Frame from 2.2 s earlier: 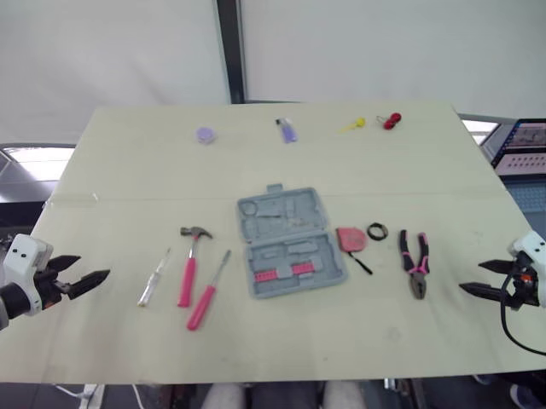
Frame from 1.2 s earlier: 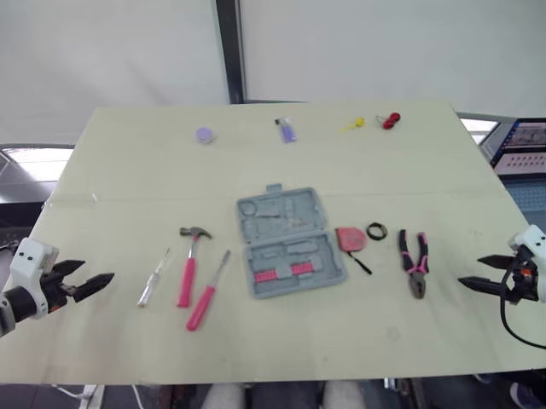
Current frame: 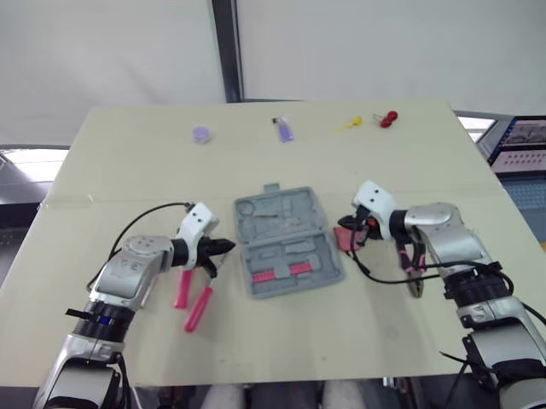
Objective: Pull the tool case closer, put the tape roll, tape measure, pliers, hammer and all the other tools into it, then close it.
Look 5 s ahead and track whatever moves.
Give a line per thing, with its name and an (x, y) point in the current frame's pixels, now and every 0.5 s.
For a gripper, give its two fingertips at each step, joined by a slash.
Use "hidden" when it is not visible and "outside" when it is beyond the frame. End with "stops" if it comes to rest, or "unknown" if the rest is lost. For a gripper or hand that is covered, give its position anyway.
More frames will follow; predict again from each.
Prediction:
grey tool case: (287, 243) (288, 242) (288, 242) (288, 242) (287, 250) (287, 260) (288, 280) (290, 311) (293, 328) (296, 336) (298, 339)
black tape roll: hidden hidden hidden hidden hidden (376, 230) (377, 231) (381, 232) (385, 233) stops
pink tape measure: (348, 239) (351, 239) (351, 239) (351, 239) (351, 239) (351, 239) (352, 239) (355, 240) (359, 241) stops
left gripper: (232, 244)/(235, 245) (240, 245)/(245, 247) (241, 245)/(246, 247) (244, 244)/(250, 243) (243, 248)/(248, 248) (242, 255)/(247, 255) (240, 275)/(245, 275) (240, 304)/(245, 304) (241, 319)/(246, 320) (243, 325)/(248, 326) (245, 326)/(250, 328)
right gripper: (341, 220)/(337, 222) (338, 222)/(334, 224) (333, 224)/(329, 226) (333, 228)/(328, 230) (329, 237)/(325, 239) (328, 248)/(323, 249) (330, 268)/(325, 269) (336, 296)/(331, 298) (341, 313)/(336, 315) (345, 322)/(340, 324) (346, 326)/(341, 329)

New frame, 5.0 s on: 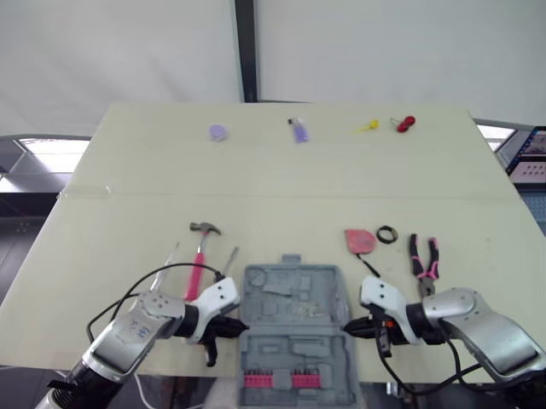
left gripper: (245, 326)/(250, 328) (245, 325)/(250, 327) (246, 325)/(251, 327) (245, 325)/(250, 327) (241, 326)/(246, 328) (232, 318)/(237, 321) (171, 288)/(187, 293) (59, 268)/(95, 267) (40, 259)/(79, 254) (161, 227)/(188, 242) (283, 214)/(298, 249)
right gripper: (346, 326)/(341, 329) (347, 325)/(342, 328) (348, 325)/(343, 328) (350, 327)/(345, 330) (354, 327)/(350, 330) (369, 322)/(364, 325) (429, 297)/(415, 303) (506, 265)/(475, 271) (511, 250)/(476, 253) (450, 236)/(426, 247) (393, 229)/(380, 244)

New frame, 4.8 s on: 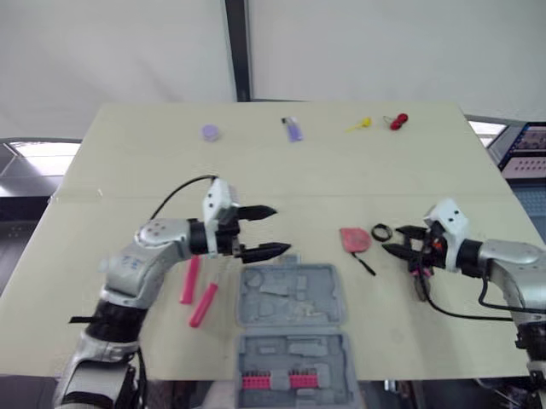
black tape roll: (381, 232) (381, 232) (380, 232) (379, 231) (378, 230) (378, 230) (377, 230) (377, 230) (380, 221) (341, 209) (257, 253)
left gripper: (277, 211)/(292, 245) (292, 217)/(306, 253) (307, 223)/(321, 261) (318, 228)/(333, 268) (318, 229)/(333, 268) (319, 229)/(333, 268) (319, 229)/(333, 268) (319, 229)/(333, 268) (316, 228)/(330, 268) (263, 226)/(280, 266) (200, 273)/(228, 304)
right gripper: (395, 229)/(381, 245) (390, 229)/(378, 243) (385, 229)/(375, 240) (381, 229)/(372, 238) (378, 233)/(372, 237) (378, 229)/(371, 237) (379, 224)/(369, 238) (377, 230)/(371, 236) (379, 224)/(374, 227) (342, 212)/(337, 216) (259, 256)/(253, 260)

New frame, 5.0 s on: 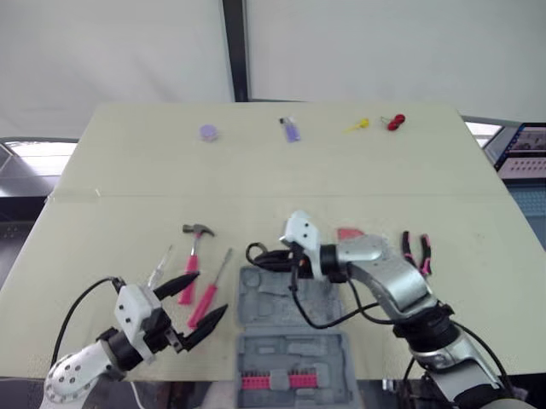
black tape roll: (257, 253) (248, 271) (248, 276) stops
left gripper: (200, 273)/(228, 304) (195, 277)/(229, 304) (192, 280)/(225, 306) (190, 280)/(224, 304) (189, 277)/(222, 302) (190, 277)/(224, 300) (191, 276)/(225, 299) (192, 275)/(227, 297) (193, 272)/(228, 295) (194, 270)/(228, 293) (196, 262)/(229, 286)
right gripper: (259, 256)/(253, 260) (251, 273)/(246, 276) (251, 278)/(246, 282) (251, 279)/(246, 284) (251, 279)/(246, 284) (250, 279)/(246, 285) (246, 277)/(243, 290) (242, 275)/(240, 288) (239, 275)/(237, 284) (238, 275)/(236, 285) (243, 261)/(240, 270)

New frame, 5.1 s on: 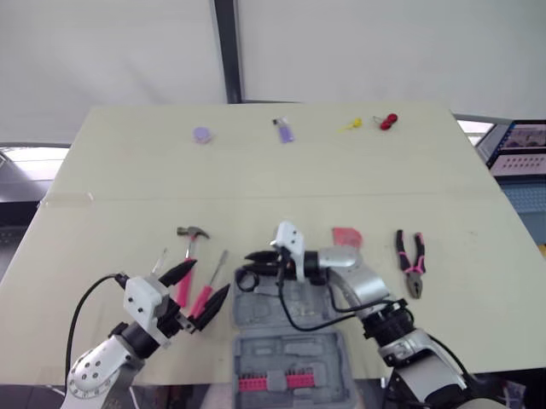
pink tape measure: (347, 239) (345, 238) (345, 238) (346, 238) (346, 238) (346, 238) (347, 239) (353, 254) (364, 304) (369, 325) (369, 325)
left gripper: (197, 260)/(229, 285) (112, 252)/(147, 267) (21, 281)/(61, 262) (76, 240)/(114, 240) (233, 232)/(249, 264) (291, 237)/(302, 280) (290, 241)/(301, 283) (293, 253)/(298, 297) (294, 280)/(290, 328) (296, 293)/(288, 342) (296, 297)/(288, 346)
right gripper: (244, 257)/(241, 267) (380, 232)/(363, 248) (487, 254)/(455, 257) (461, 250)/(431, 255) (395, 250)/(365, 259) (362, 251)/(339, 259) (350, 256)/(340, 261) (363, 275)/(357, 277) (373, 328)/(368, 330) (383, 349)/(372, 360) (379, 330)/(376, 359)

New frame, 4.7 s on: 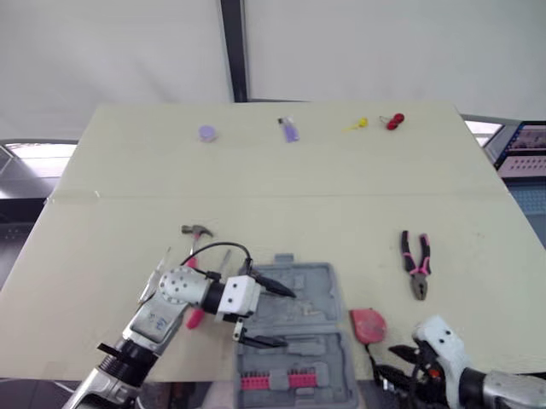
pink tape measure: (369, 325) (369, 325) (369, 325) (369, 325) (377, 317) (341, 278) (322, 274) (314, 279) hidden hidden hidden
left gripper: (296, 297)/(288, 344) (296, 297)/(287, 347) (297, 297)/(288, 347) (298, 297)/(289, 347) (294, 290)/(289, 340) (264, 272)/(271, 316) (257, 266)/(269, 308) (257, 264)/(272, 306) stops
right gripper: (388, 349)/(375, 366) (372, 318)/(377, 355) (364, 307)/(374, 348) (361, 308)/(367, 344) (369, 300)/(375, 335) (338, 262)/(340, 295) (321, 258)/(322, 290) (312, 263)/(314, 295) (311, 265)/(312, 297) stops

